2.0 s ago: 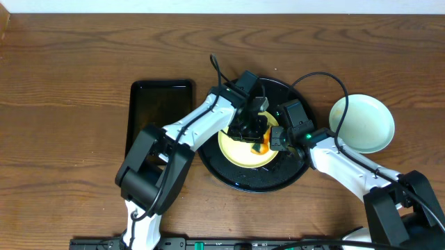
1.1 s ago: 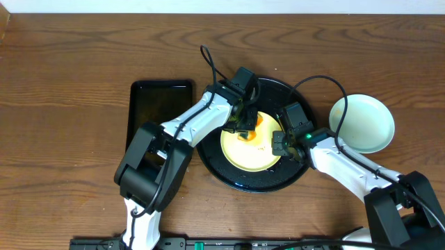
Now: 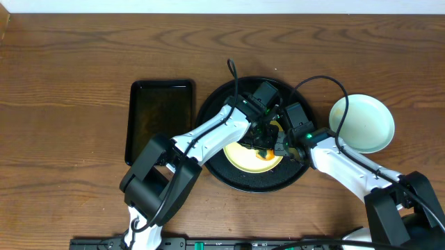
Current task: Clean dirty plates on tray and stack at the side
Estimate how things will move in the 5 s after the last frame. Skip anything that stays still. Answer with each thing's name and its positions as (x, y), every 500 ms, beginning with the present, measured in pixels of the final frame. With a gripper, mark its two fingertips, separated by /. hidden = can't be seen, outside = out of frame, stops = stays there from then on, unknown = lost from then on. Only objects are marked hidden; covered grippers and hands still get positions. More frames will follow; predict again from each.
yellow plate: (253, 143) (253, 143) (253, 143) (253, 143) (252, 142) (252, 140) (253, 141) (253, 141) (253, 141) (251, 139) (263, 125)
green and orange sponge: (267, 147) (263, 142) (265, 145) (252, 136) (236, 125) (210, 113) (175, 114) (159, 126) (167, 126) stops
robot's left gripper: (266, 146)/(267, 146) (262, 142)/(263, 142) (263, 144)/(265, 144) (261, 146)/(263, 146) (232, 124)/(233, 124) (209, 108)/(210, 108) (164, 108)/(166, 108) (156, 127)/(157, 127) (167, 126)/(168, 126) (148, 118)/(169, 116) (141, 114)/(166, 109)
robot's right gripper: (284, 143)/(284, 143) (284, 143)/(284, 143) (284, 143)/(284, 143) (284, 143)/(284, 143) (284, 143)/(284, 143) (283, 138)/(283, 138) (285, 141)/(285, 141) (285, 141)/(285, 141) (285, 141)/(285, 141) (283, 136)/(283, 136) (290, 112)/(290, 112)

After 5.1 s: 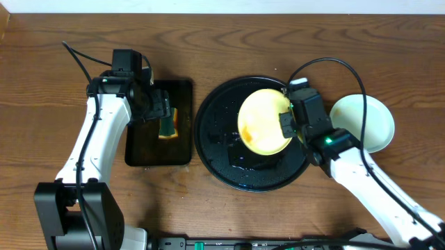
yellow plate: (266, 122) (279, 104) (273, 98) (309, 116) (325, 126) (325, 126) (325, 126) (321, 126) (316, 126) (319, 121) (336, 117)
robot's right gripper: (294, 107)/(294, 107) (297, 92)/(297, 92) (287, 86)/(287, 86) (330, 89)/(330, 89) (383, 104)/(383, 104) (357, 114)/(357, 114) (364, 123)/(364, 123) (354, 120)/(362, 123) (348, 121)/(358, 126) (348, 130)/(348, 130) (364, 129)/(364, 129)

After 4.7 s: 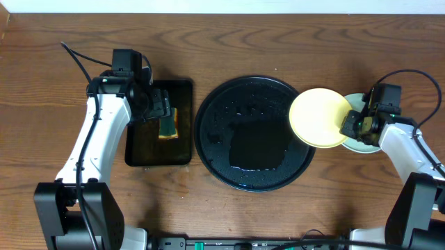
yellow plate: (321, 118) (346, 117) (359, 120) (362, 122) stops
robot's left gripper: (141, 114)/(166, 109) (141, 114)/(166, 109) (141, 114)/(166, 109) (145, 104)/(173, 101) (151, 130)/(181, 130) (141, 127)/(174, 127) (127, 138)/(163, 139) stops
robot's right gripper: (352, 128)/(352, 128) (375, 131)/(375, 131) (384, 127)/(398, 137) (338, 99)/(356, 100) (319, 123)/(351, 125) (330, 123)/(367, 124) (331, 139)/(369, 139) (330, 144)/(368, 144) (332, 139)/(371, 137) (322, 139)/(364, 131) (317, 145)/(355, 140)

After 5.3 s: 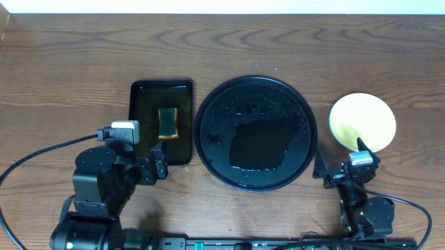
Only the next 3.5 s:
robot's left gripper: (126, 138)/(162, 139) (126, 138)/(162, 139) (122, 143)/(158, 142) (120, 150)/(153, 146) (121, 143)/(154, 140) stops

